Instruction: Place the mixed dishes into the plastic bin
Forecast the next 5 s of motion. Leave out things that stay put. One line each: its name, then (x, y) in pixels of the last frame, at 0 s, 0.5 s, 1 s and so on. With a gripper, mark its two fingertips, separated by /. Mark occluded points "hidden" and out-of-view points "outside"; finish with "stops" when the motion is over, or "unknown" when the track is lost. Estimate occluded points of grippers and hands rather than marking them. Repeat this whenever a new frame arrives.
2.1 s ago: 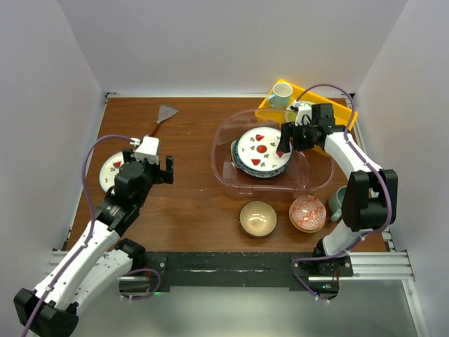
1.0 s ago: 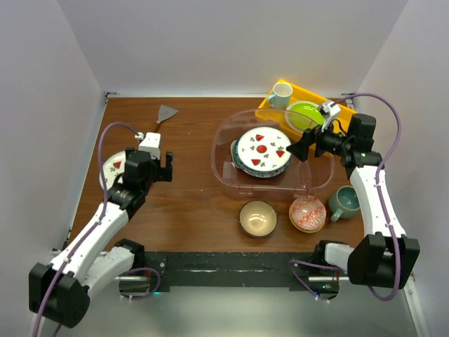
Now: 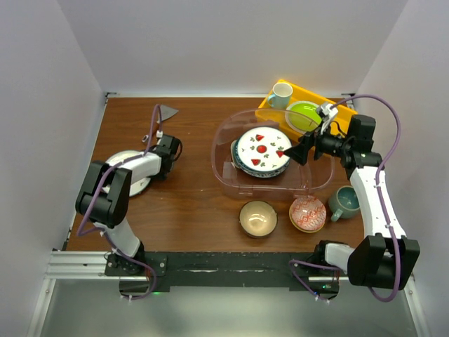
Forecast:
white watermelon-pattern plate: (128, 173) (124, 173) (134, 167) (150, 153) (165, 143) (181, 140) (199, 144) (218, 144) (229, 146) (235, 142) (245, 144)
robot's left gripper: (145, 175)/(153, 177) (145, 175)/(145, 175) (154, 169)/(154, 169) (167, 164)/(167, 164) (175, 161)/(175, 161) (188, 163)/(188, 163) (205, 167)/(205, 168) (224, 169)/(224, 169) (235, 169)/(235, 169) (241, 167)/(241, 168) (229, 147)/(248, 172)
robot's right gripper: (284, 151)/(298, 139) (285, 152)/(298, 140) (286, 152)/(299, 139) (285, 152)/(298, 139) (287, 151)/(300, 136) (282, 149)/(293, 131) (272, 142)/(283, 122) (257, 138)/(269, 121) (237, 133)/(256, 125) (249, 123)/(250, 123) (265, 123)/(266, 123)

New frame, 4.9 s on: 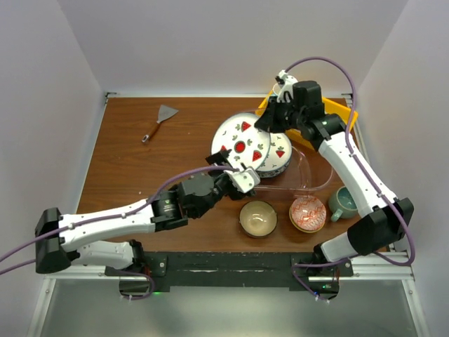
white watermelon-pattern plate: (241, 143) (258, 146) (264, 138) (264, 140) (264, 141) (263, 144) stops
robot's left gripper: (232, 150)/(249, 174) (201, 142)/(222, 164) (175, 158)/(198, 175) (172, 157)/(196, 173) (173, 158)/(196, 174) (173, 158)/(196, 174) (173, 158)/(196, 174) (176, 160)/(199, 174) (193, 176)/(213, 184) (210, 215)/(226, 217) (227, 228)/(247, 226)
robot's right gripper: (257, 124)/(259, 124) (276, 127)/(277, 127) (281, 121)/(282, 121) (281, 124)/(282, 124) (280, 125)/(281, 125) (279, 129)/(280, 129) (278, 130)/(284, 132) (280, 126)/(297, 121) (284, 142)/(302, 128) (281, 150)/(296, 135) (281, 151)/(296, 135)

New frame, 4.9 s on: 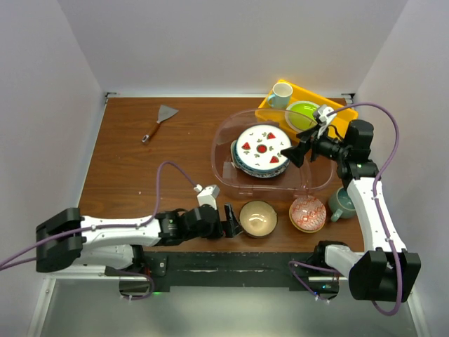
tan bowl with dark rim: (258, 218) (258, 218) (257, 219) (249, 224) (238, 233) (231, 237) (230, 236) (234, 225) (235, 210) (236, 198) (236, 192)
robot's left gripper: (222, 229)/(242, 229) (227, 226)/(244, 223) (236, 222)/(241, 221) (232, 222)/(232, 222) (222, 223)/(223, 224) (220, 221)/(220, 222) (221, 219)/(221, 220) (225, 207)/(226, 208) (223, 188)/(223, 189) (222, 181)/(223, 182) (222, 176)/(223, 177)
robot's right gripper: (281, 151)/(296, 135) (281, 151)/(296, 135) (281, 151)/(296, 135) (280, 154)/(294, 138) (278, 162)/(288, 143) (277, 171)/(283, 149) (276, 173)/(281, 151) (275, 174)/(280, 152) (275, 172)/(281, 150) (277, 168)/(283, 145) (281, 165)/(288, 141)

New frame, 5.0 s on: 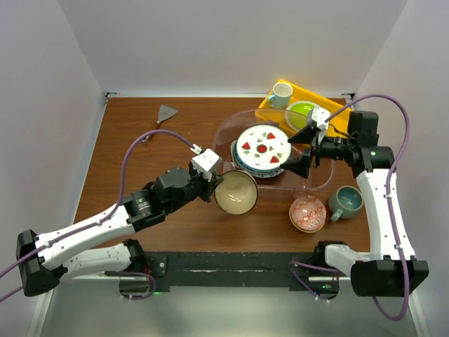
tan bowl with dark rim: (236, 192) (239, 186) (242, 181) (244, 177) (247, 173) (250, 161) (253, 152) (266, 152) (286, 154) (295, 158) (297, 163)
robot's left gripper: (222, 176)/(223, 177) (223, 170)/(224, 171) (227, 168)/(228, 168) (228, 164)/(229, 165) (230, 161)/(231, 162) (230, 153)/(231, 153) (231, 146)/(232, 146) (191, 135)/(219, 146) (170, 155)/(197, 167) (167, 157)/(193, 169) (167, 157)/(194, 169)
robot's right gripper: (281, 165)/(288, 141) (280, 168)/(287, 145) (273, 172)/(280, 151) (272, 168)/(282, 149) (268, 162)/(280, 144) (257, 158)/(270, 142) (263, 139)/(264, 138) (276, 141)/(277, 140) (295, 144)/(296, 143) (304, 150)/(305, 148) (305, 153)/(306, 152)

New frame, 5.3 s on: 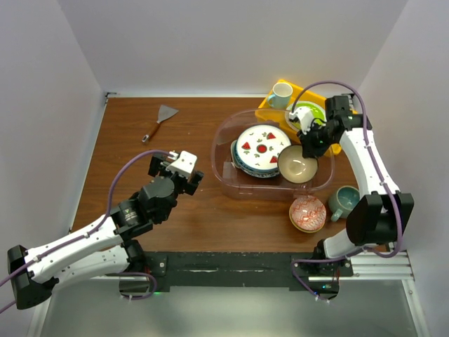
tan bowl with dark rim: (297, 164) (297, 166) (298, 171) (299, 175) (301, 177) stops
robot's right gripper: (304, 155)/(305, 154) (303, 158)/(304, 157) (303, 163)/(304, 162) (308, 168)/(309, 167) (307, 171)/(309, 168) (303, 173)/(309, 166) (302, 172)/(310, 162) (304, 153)/(314, 140) (291, 166)/(297, 147) (293, 195)/(290, 168) (284, 211)/(274, 193)

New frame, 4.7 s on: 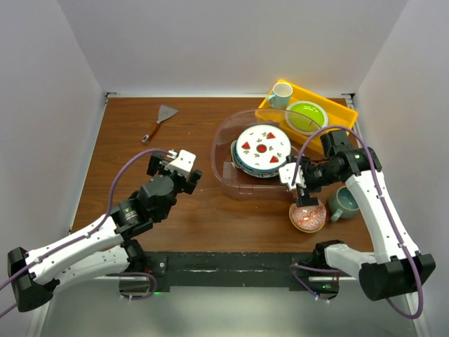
red patterned bowl: (308, 213) (308, 213) (308, 213) (310, 214) (311, 218) (307, 221) (298, 223) (287, 222) (273, 217) (260, 205) (264, 170)
cream bowl with yellow rim: (307, 216) (307, 216) (307, 216) (309, 216) (310, 220) (307, 224) (300, 226) (294, 227) stops
robot's right gripper: (293, 202)/(286, 174) (283, 213)/(274, 199) (299, 215)/(287, 203) (298, 217)/(289, 210) (294, 217)/(291, 215) (291, 214)/(289, 212) (282, 212)/(281, 211) (274, 205)/(273, 205) (266, 201)/(266, 201) (254, 186)/(254, 186) (264, 151)/(264, 151)

